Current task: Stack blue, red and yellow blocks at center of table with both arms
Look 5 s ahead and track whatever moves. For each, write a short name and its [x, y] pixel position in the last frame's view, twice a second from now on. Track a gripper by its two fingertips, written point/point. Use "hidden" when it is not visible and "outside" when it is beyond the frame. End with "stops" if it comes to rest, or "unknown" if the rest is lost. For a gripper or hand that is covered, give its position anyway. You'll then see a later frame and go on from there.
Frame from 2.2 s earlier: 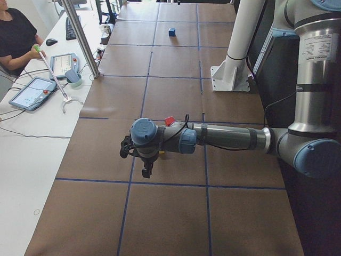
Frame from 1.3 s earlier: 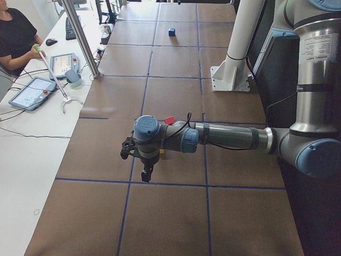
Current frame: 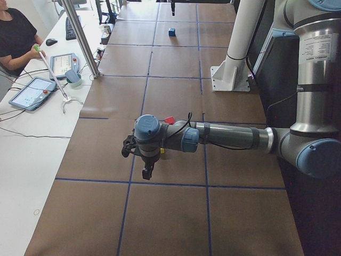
blue block: [172, 32] [172, 32] [172, 32] [172, 33] [170, 34] [168, 36] [167, 48] [166, 66] [167, 70] [169, 75] [169, 76]
robot's left gripper: [150, 176]/[156, 158] [151, 174]/[156, 156] [151, 172]/[157, 154] [151, 171]/[157, 153] [151, 171]/[156, 153] [151, 170]/[157, 152] [151, 169]/[157, 151] [153, 167]/[159, 149] [154, 166]/[160, 148] [155, 167]/[161, 148] [156, 161]/[161, 144]
robot's right gripper: [173, 17]/[173, 13] [171, 26]/[172, 21] [170, 31]/[172, 26] [171, 33]/[173, 28] [172, 34]/[173, 31] [168, 36]/[169, 33] [168, 51]/[169, 48] [165, 69]/[167, 65] [166, 75]/[168, 71] [168, 78]/[169, 74] [167, 70]/[169, 64]

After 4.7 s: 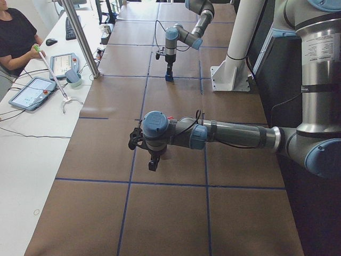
red block: [170, 123] [170, 123] [170, 123] [170, 123] [170, 123] [170, 117] [169, 99] [168, 81] [168, 74] [169, 73] [170, 71]
robot's left gripper: [155, 167]/[161, 149] [156, 154]/[161, 137] [165, 136]/[163, 121] [171, 128]/[167, 115] [172, 128]/[169, 116] [170, 128]/[167, 117] [169, 120]/[167, 113] [166, 88]/[165, 82] [166, 73]/[166, 68] [167, 74]/[168, 69] [169, 73]/[170, 69]
robot's right gripper: [168, 78]/[169, 73] [167, 62]/[169, 57] [172, 49]/[173, 44] [174, 48]/[175, 43] [175, 49]/[175, 44] [175, 49]/[176, 44] [175, 47]/[175, 42] [173, 41]/[173, 36] [171, 33]/[171, 29] stops

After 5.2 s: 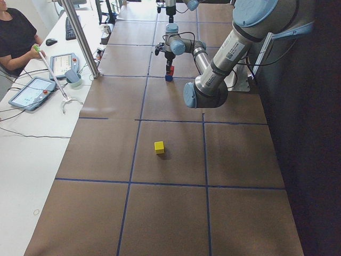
robot's left gripper: [169, 74]/[170, 69] [168, 73]/[169, 69] [167, 73]/[169, 69] [167, 73]/[170, 65] [163, 71]/[167, 62] [158, 88]/[163, 79] [159, 121]/[162, 109] [159, 141]/[158, 127] [155, 152]/[153, 138] [160, 151]/[158, 138] [161, 153]/[159, 140]

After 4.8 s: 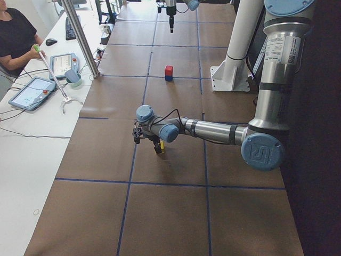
yellow block: [159, 147] [159, 147] [157, 138] [158, 108] [162, 79] [169, 66] stops
robot's left gripper: [161, 152]/[159, 139] [161, 156]/[159, 143] [158, 147]/[157, 139] [152, 113]/[153, 106] [163, 81]/[164, 75] [168, 70]/[169, 65] stops
robot's right gripper: [171, 33]/[171, 29] [171, 33]/[172, 29] [171, 33]/[172, 29] [170, 28]/[170, 24] [170, 24]/[170, 20] stops

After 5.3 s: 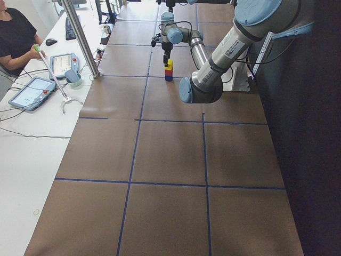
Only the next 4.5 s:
robot's left gripper: [166, 67]/[169, 59] [165, 61]/[167, 52] [165, 78]/[170, 68] [158, 110]/[167, 100] [154, 158]/[164, 142] [156, 176]/[164, 157] [158, 175]/[165, 157] [160, 177]/[166, 158] stops
robot's right gripper: [170, 24]/[170, 20] [170, 22]/[170, 18] [171, 13]/[170, 8] [175, 2]/outside [176, 0]/outside [177, 0]/outside [178, 1]/outside stops

